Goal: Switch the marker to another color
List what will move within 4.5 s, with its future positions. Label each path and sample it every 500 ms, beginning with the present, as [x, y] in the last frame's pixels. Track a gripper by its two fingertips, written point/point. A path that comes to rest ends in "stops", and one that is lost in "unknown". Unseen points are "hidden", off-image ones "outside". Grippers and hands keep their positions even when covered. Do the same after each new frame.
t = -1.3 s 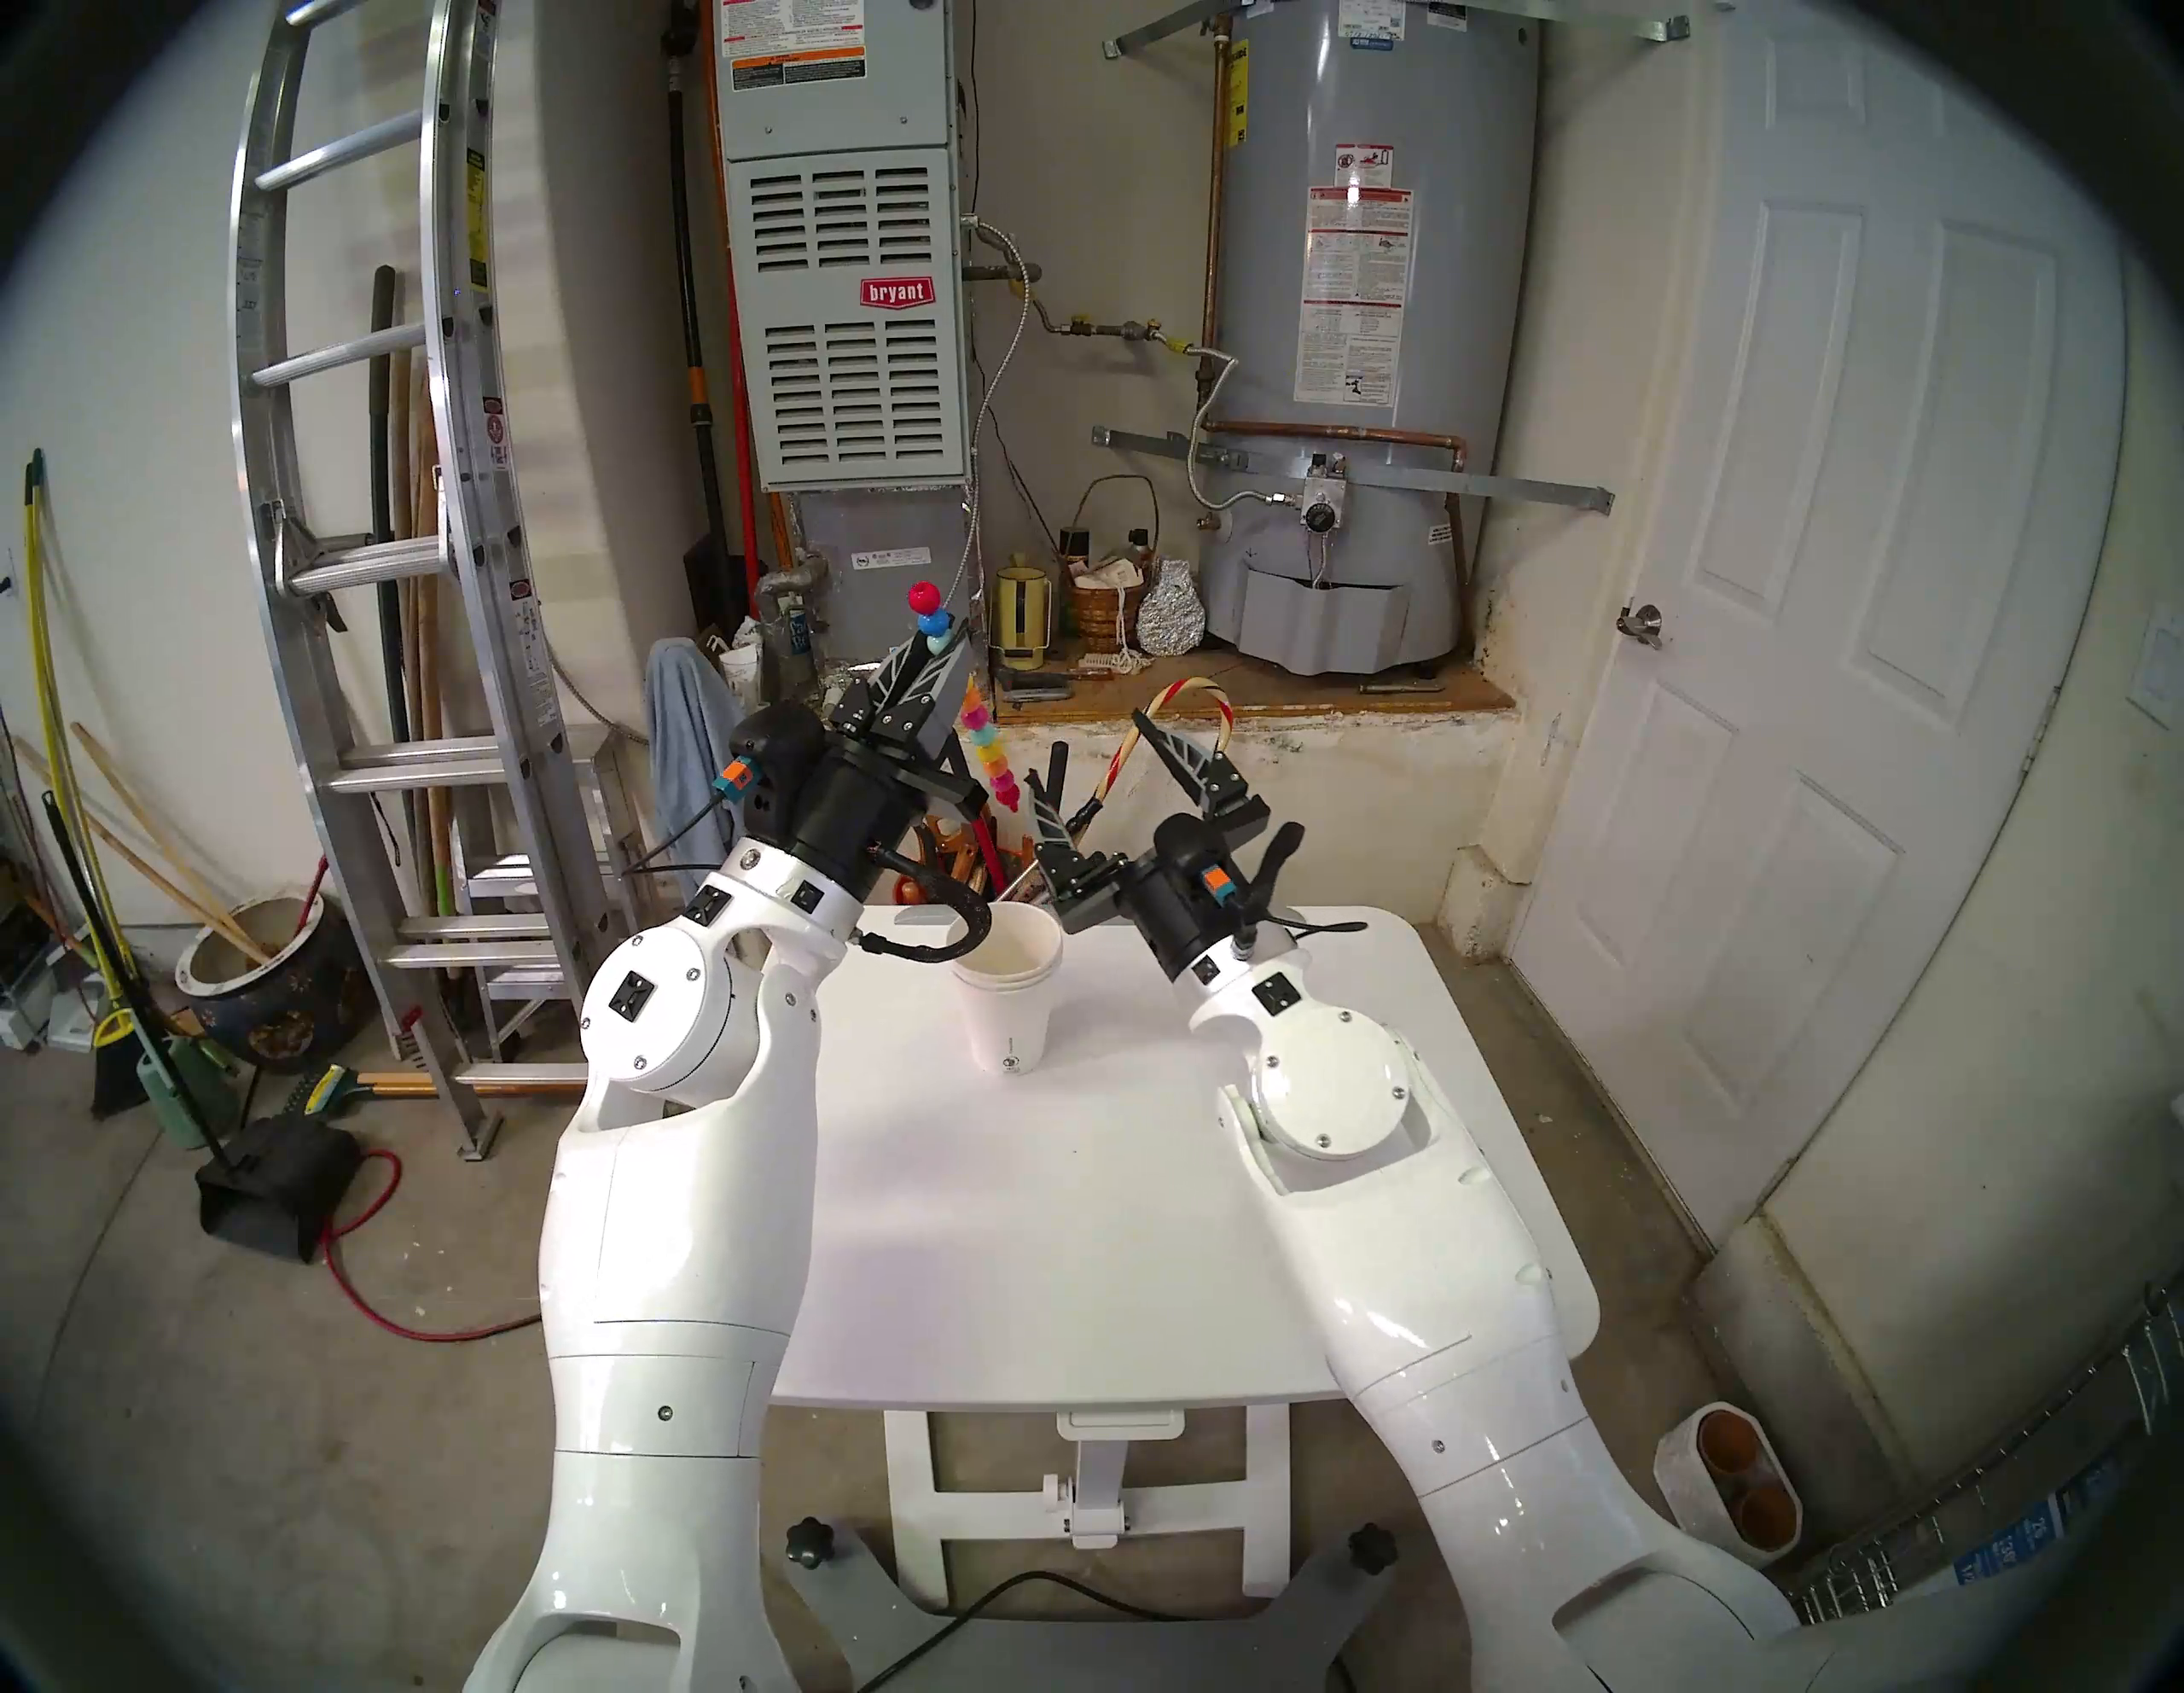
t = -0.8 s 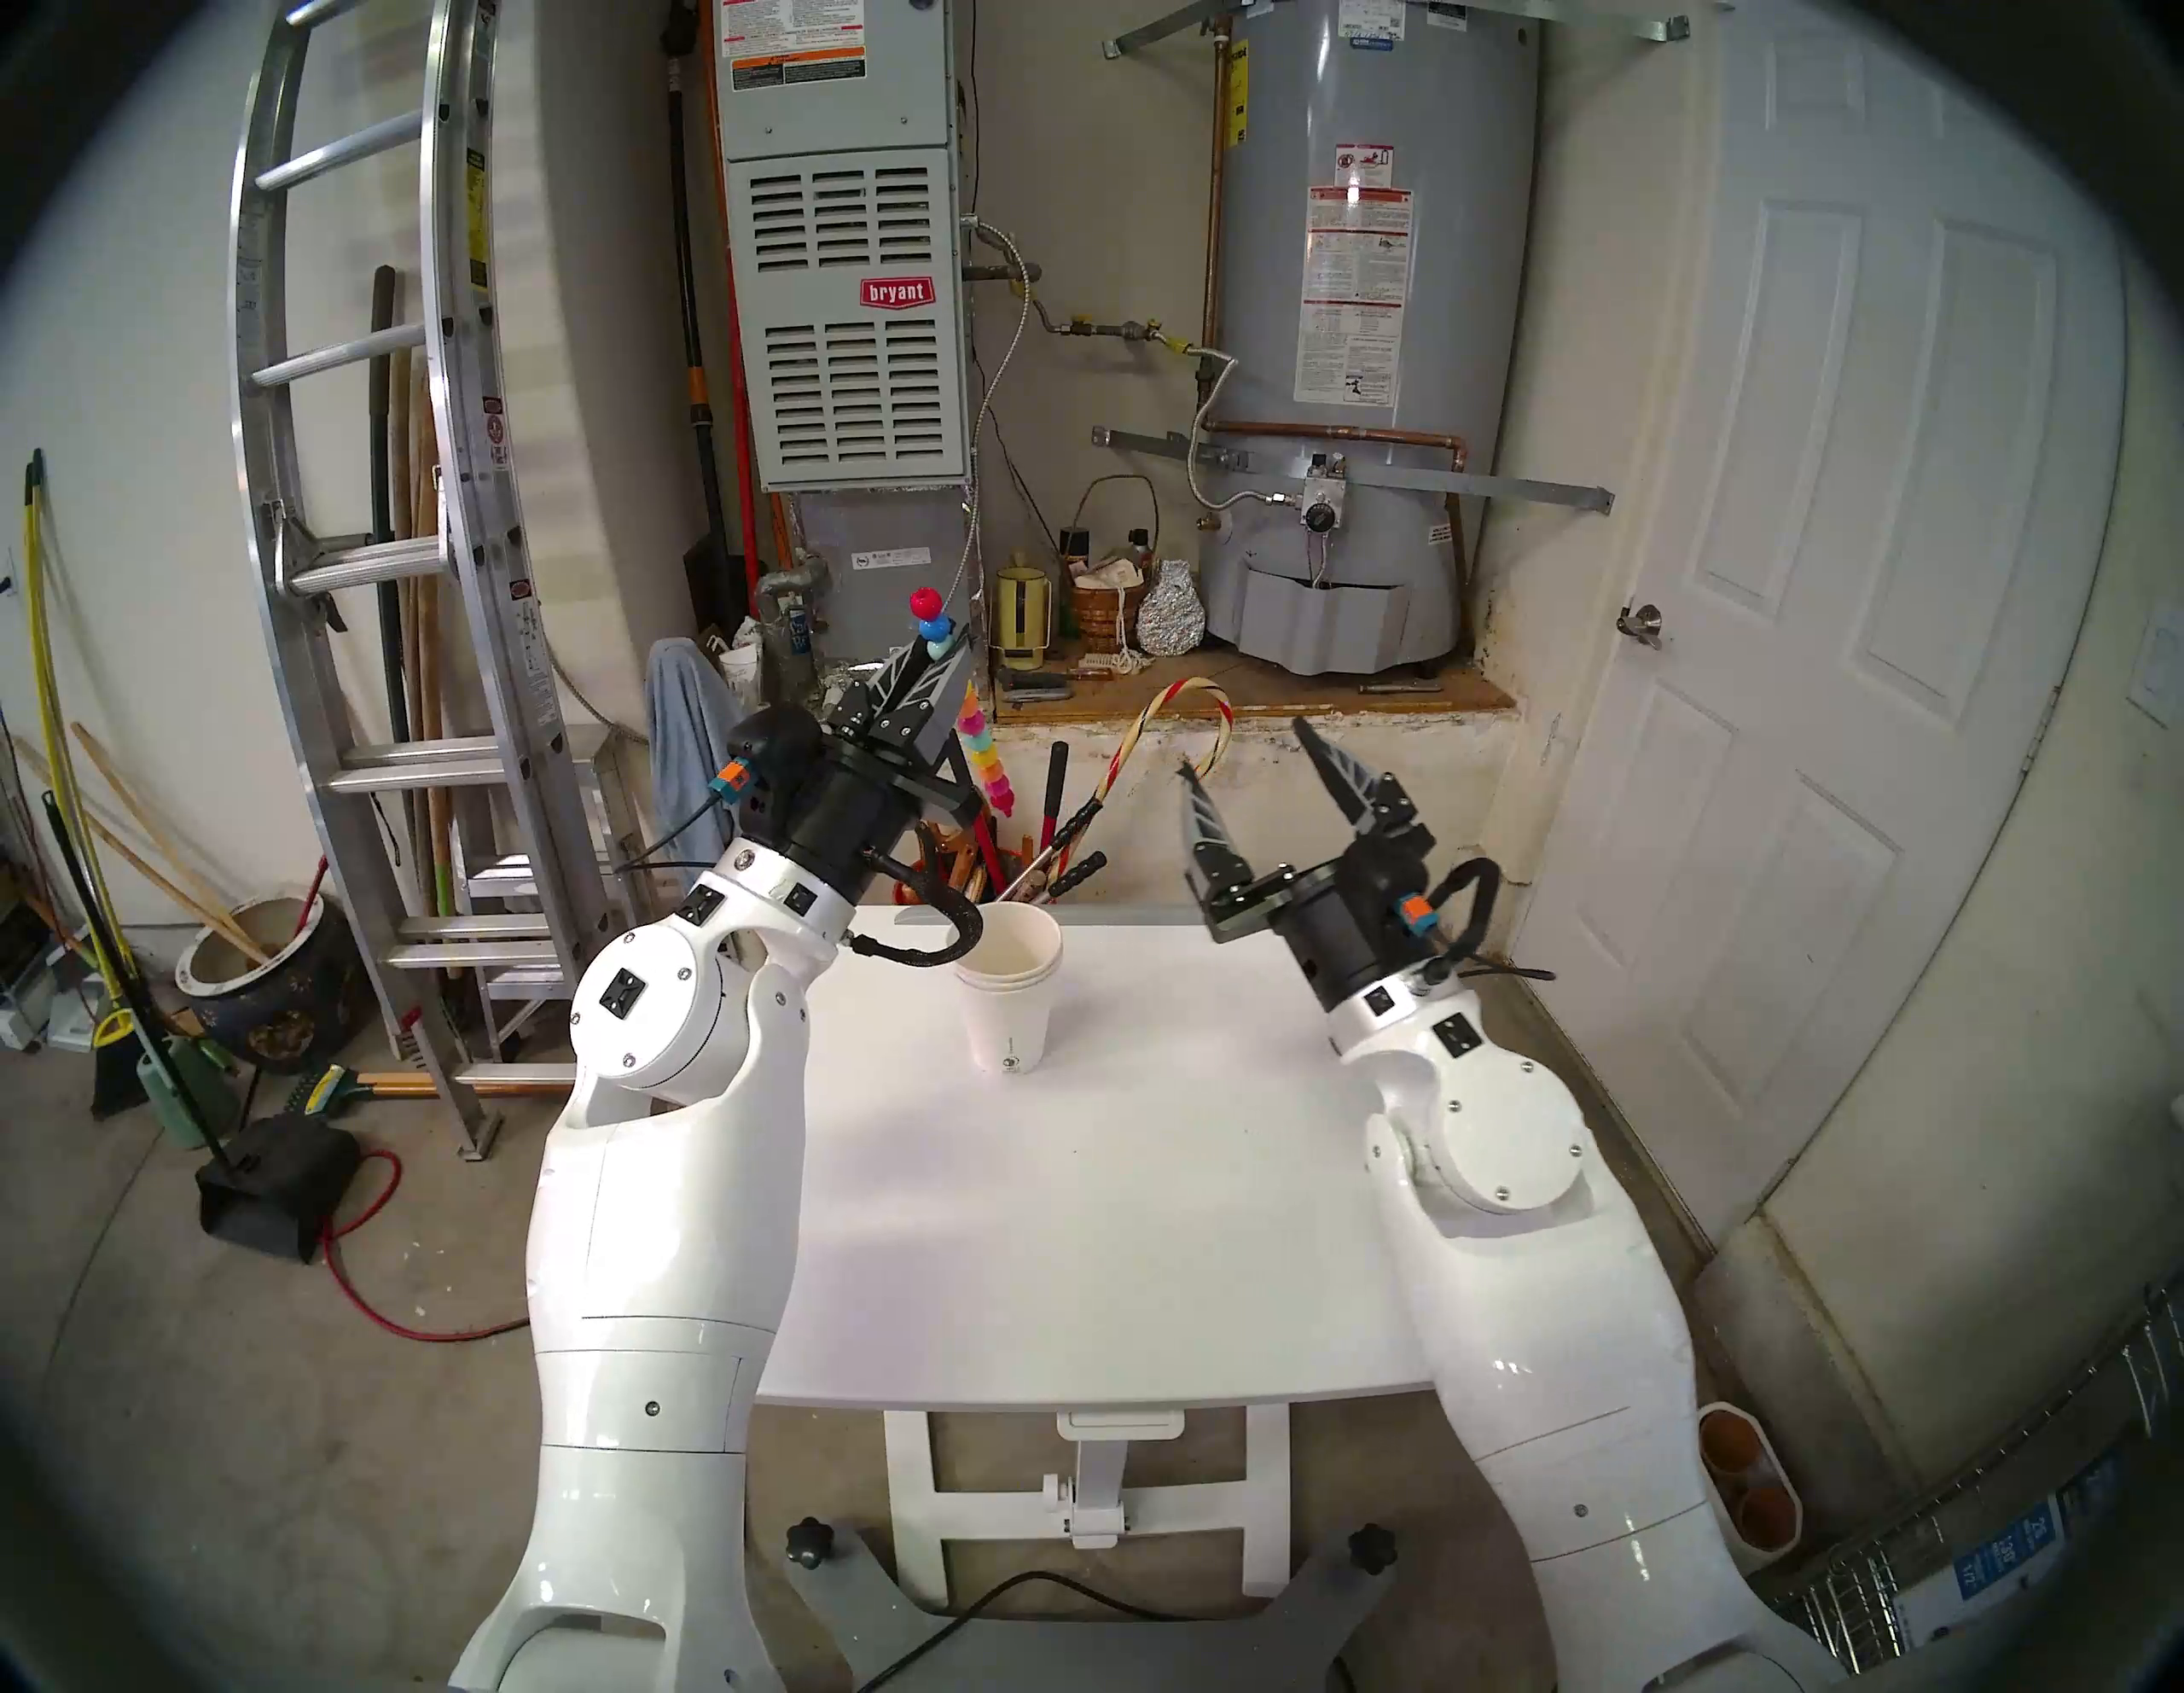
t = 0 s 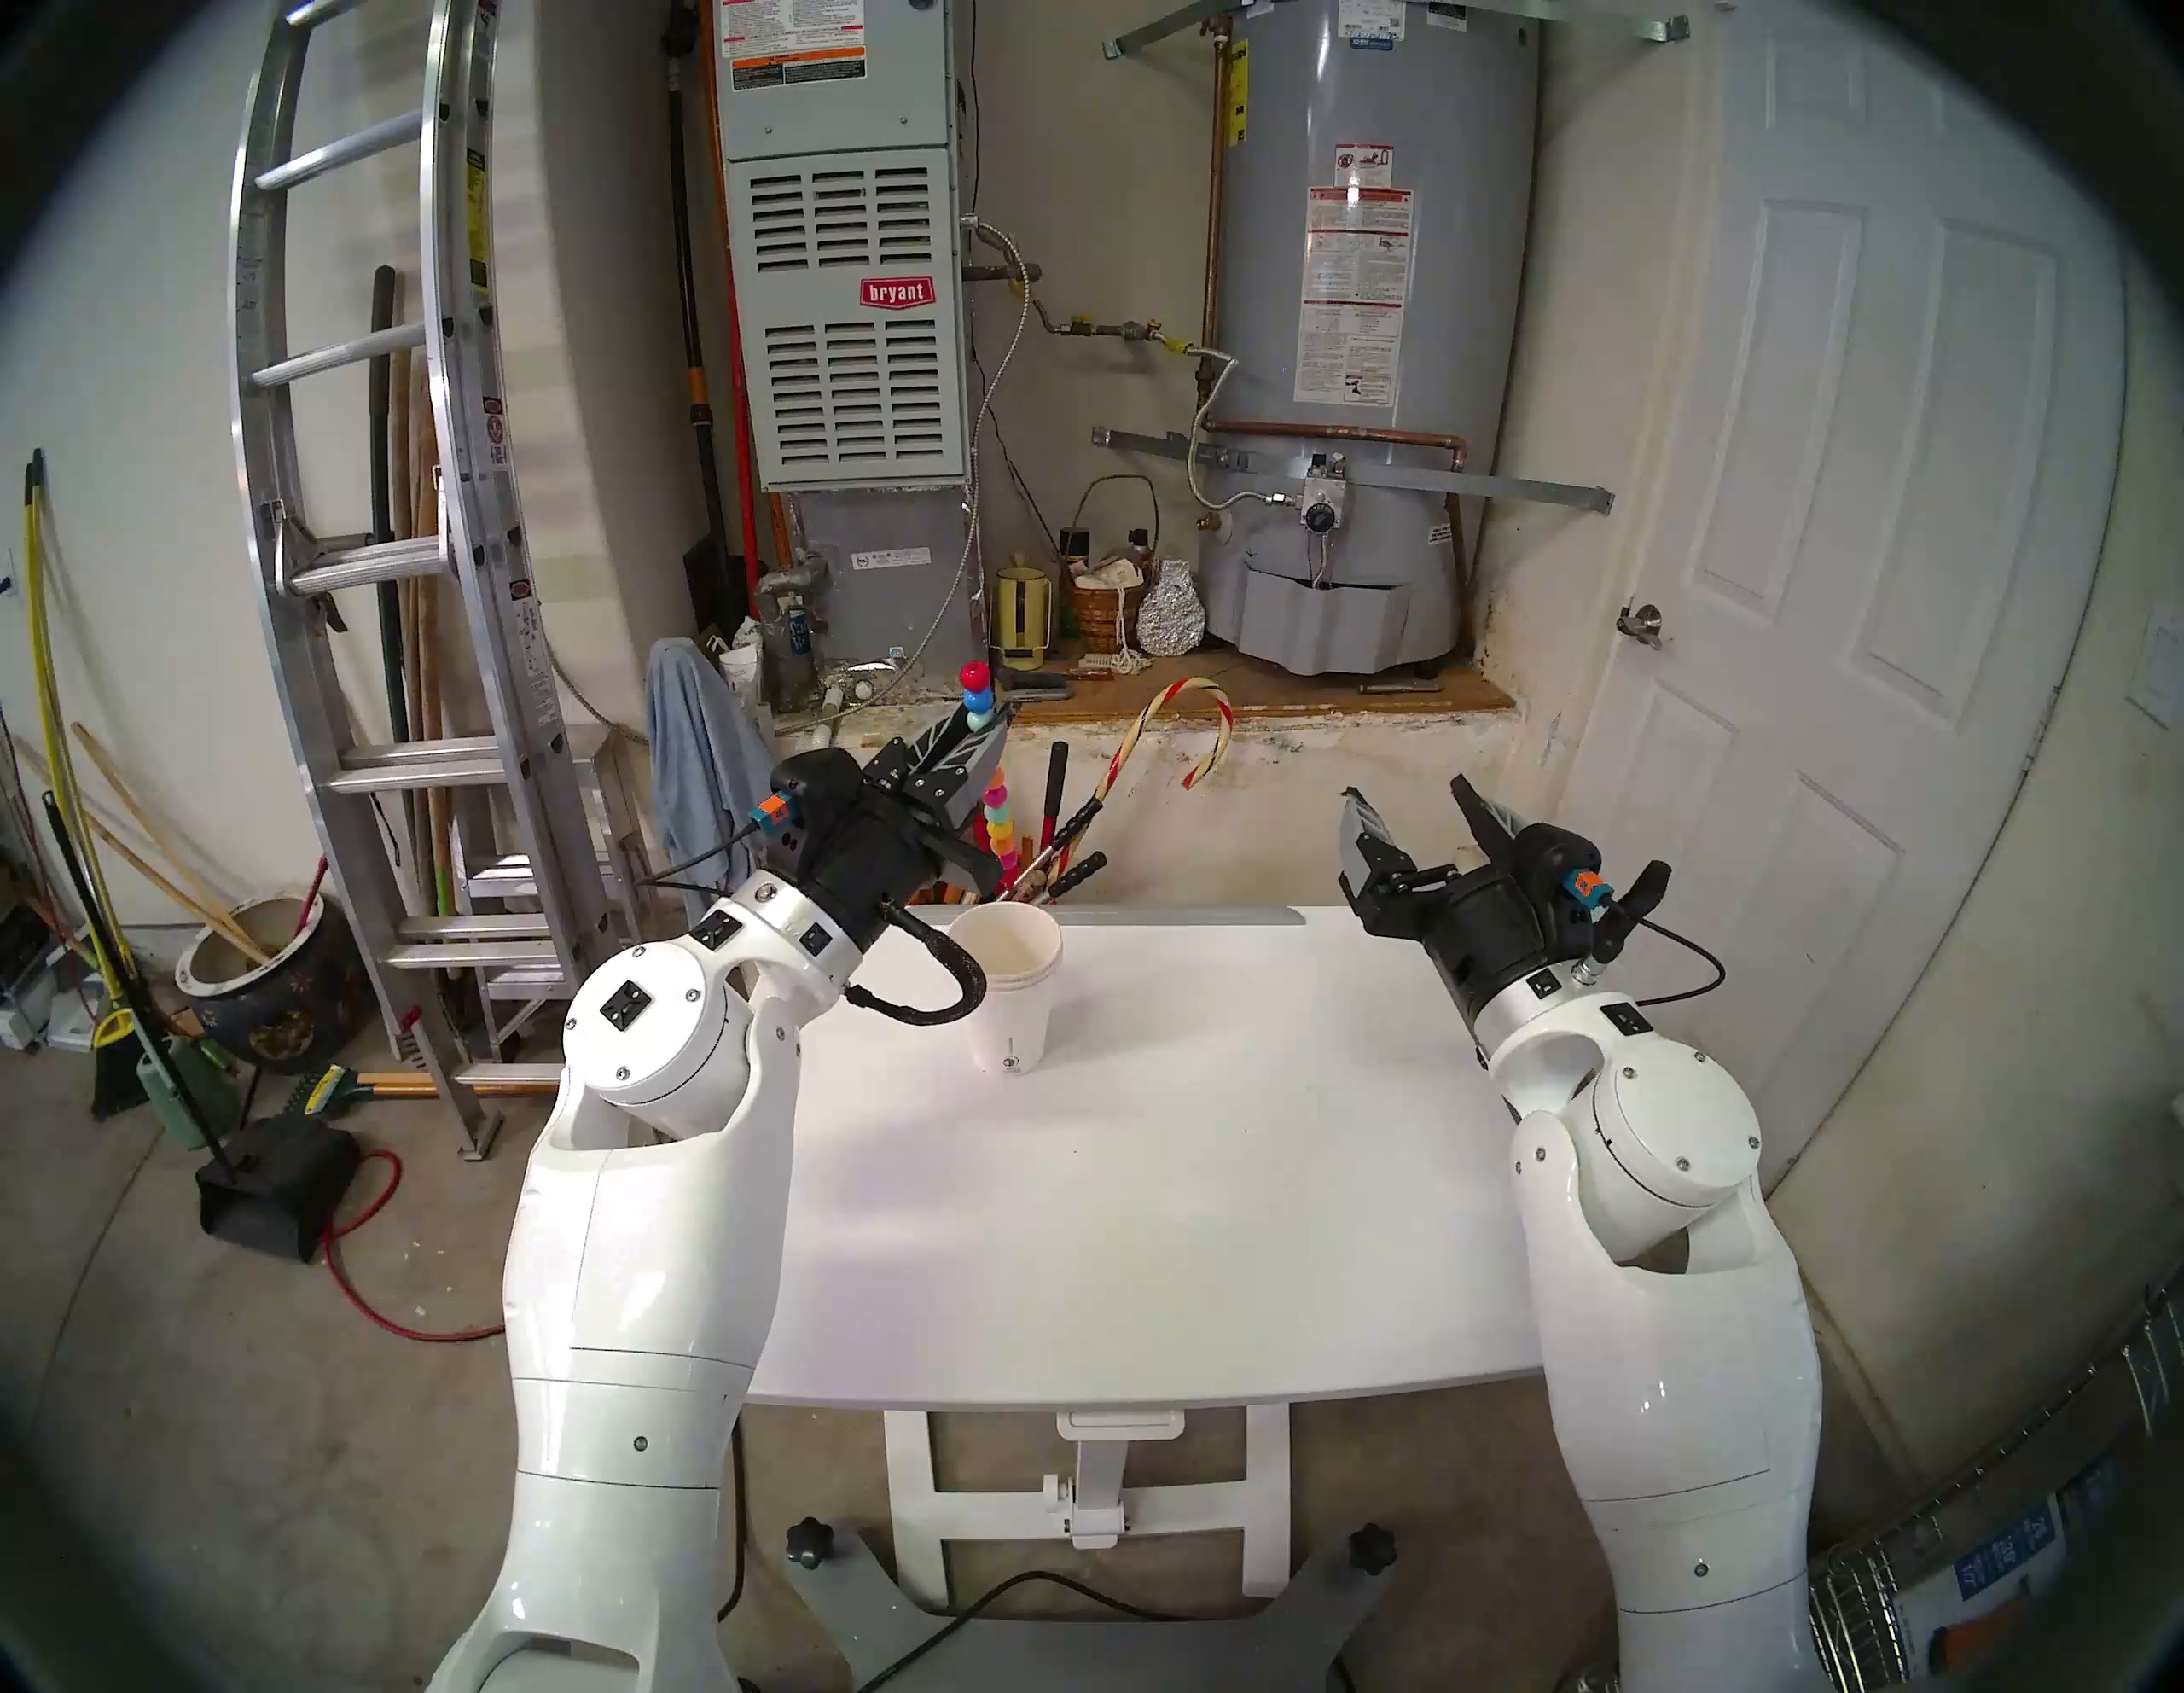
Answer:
multicolored stackable bead marker: [993, 778] [996, 829] [1007, 902] [1010, 924] [1011, 941] [1013, 967] [1004, 979] stops
robot's left gripper: [992, 703]/[1006, 709] [998, 753]/[1012, 759] [1012, 840]/[1025, 846] [1016, 858]/[1028, 864] [1015, 864]/[1028, 870] [999, 855]/[1046, 879] [987, 848]/[1062, 884] [953, 842]/[1036, 885] [836, 793]/[932, 836] [832, 752]/[933, 775]
robot's right gripper: [1455, 787]/[1354, 790] [1465, 801]/[1364, 802] [1463, 808]/[1363, 810] [1459, 816]/[1360, 819] [1457, 822]/[1358, 825] [1457, 823]/[1358, 826] [1459, 824]/[1361, 827] [1466, 823]/[1367, 825] [1474, 820]/[1374, 818] [1497, 820]/[1397, 801]

